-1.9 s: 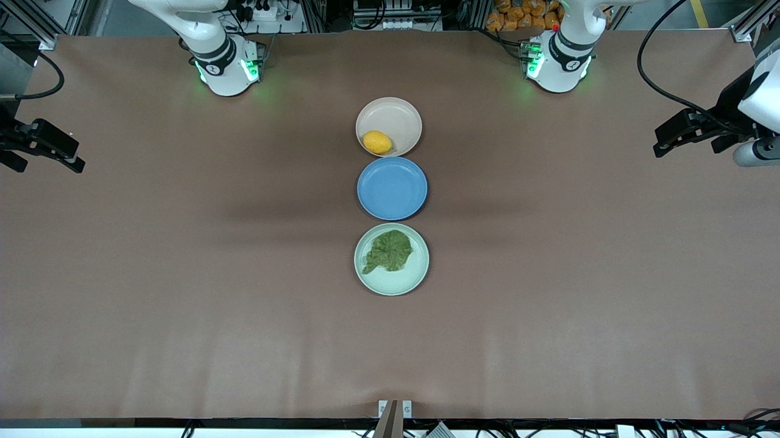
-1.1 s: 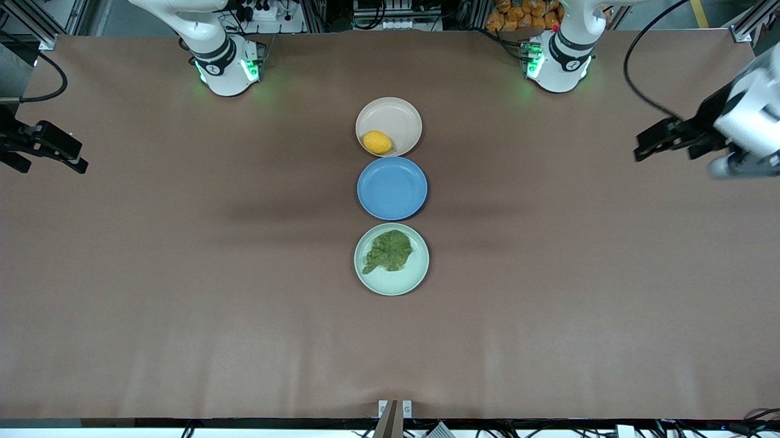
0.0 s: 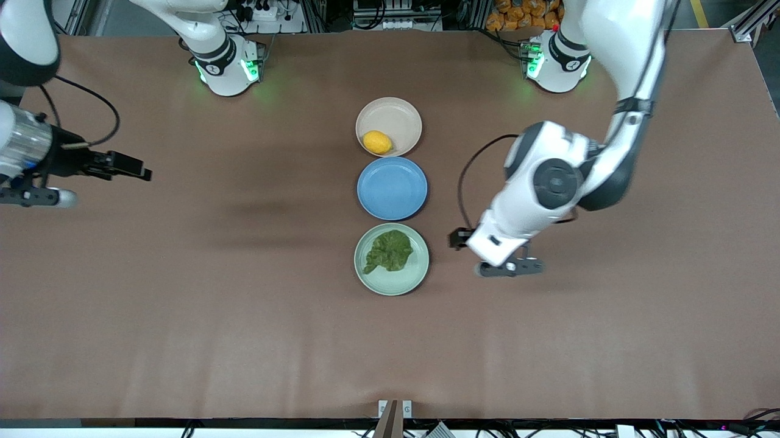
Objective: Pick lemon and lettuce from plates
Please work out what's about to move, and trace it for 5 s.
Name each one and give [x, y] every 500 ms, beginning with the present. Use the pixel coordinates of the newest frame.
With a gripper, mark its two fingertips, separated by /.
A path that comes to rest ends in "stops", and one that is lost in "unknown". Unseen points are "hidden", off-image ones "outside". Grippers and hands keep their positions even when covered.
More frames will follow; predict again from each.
green lettuce leaf: [389, 252] [389, 252] [389, 252] [389, 252] [388, 253] [387, 258] [414, 266] [457, 275] [525, 257] [562, 239] [564, 237]
robot's left gripper: [456, 247]/[493, 245] [405, 255]/[440, 253] [385, 254]/[419, 259] [380, 241]/[411, 249] [385, 245]/[412, 252] [396, 252]/[399, 253] [409, 265]/[411, 266] [454, 264]/[455, 264] [531, 243]/[533, 243] [567, 225]/[568, 225] [572, 225]/[573, 225]
robot's right gripper: [114, 176]/[150, 176] [181, 176]/[216, 175] [234, 164]/[267, 164] [288, 151]/[319, 155] [319, 134]/[350, 135] [354, 130]/[383, 130] [356, 133]/[385, 128] [361, 143]/[389, 133] [367, 142]/[393, 131] [364, 146]/[390, 136] [367, 147]/[391, 137]

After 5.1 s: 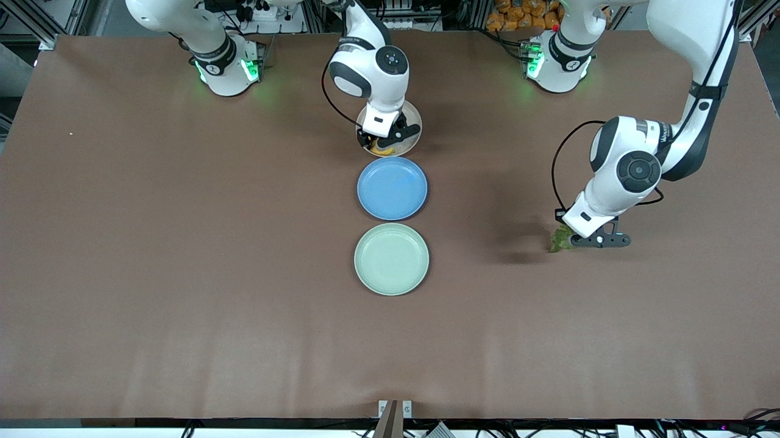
yellow lemon: [381, 145] [382, 145] [377, 153] [340, 185] [267, 219] [209, 230] [182, 237] [188, 237] [193, 234] [198, 231] [208, 225]
green lettuce leaf: [564, 237] [563, 239] [567, 239] [580, 234] stops
robot's left gripper: [571, 225]/[572, 225] [570, 224]/[571, 224] [566, 230]/[584, 230] [591, 232]/[631, 230] [610, 221]/[657, 219] [626, 211]/[677, 207] [645, 184]/[698, 180] [652, 156]/[706, 152] [647, 149]/[699, 145] stops
robot's right gripper: [368, 147]/[390, 138] [370, 148]/[390, 139] [363, 154]/[385, 147] [331, 180]/[356, 178] [233, 223]/[260, 224] [167, 237]/[193, 235] [170, 236]/[194, 234] [149, 244]/[182, 241] [128, 211]/[164, 210] [83, 179]/[126, 178] [32, 170]/[82, 169]

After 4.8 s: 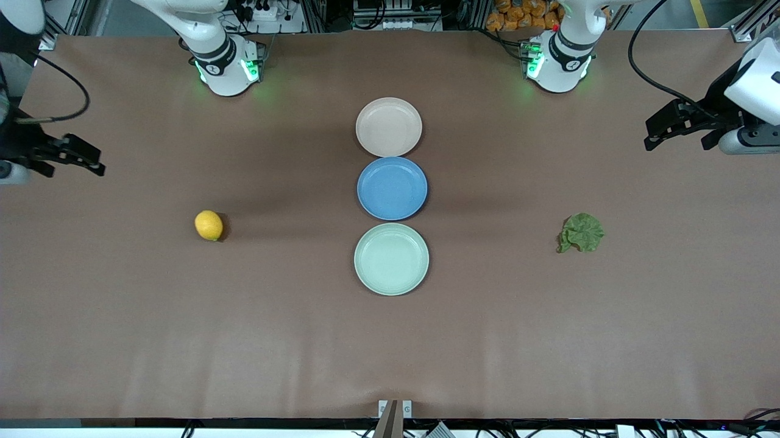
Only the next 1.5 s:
robot's left gripper: [648, 147]/[701, 146] [653, 146]/[706, 144] [654, 145]/[707, 143] [662, 143]/[716, 141]
robot's right gripper: [54, 173]/[101, 172] [7, 163]/[62, 162] [11, 171]/[65, 169] [13, 167]/[67, 166]

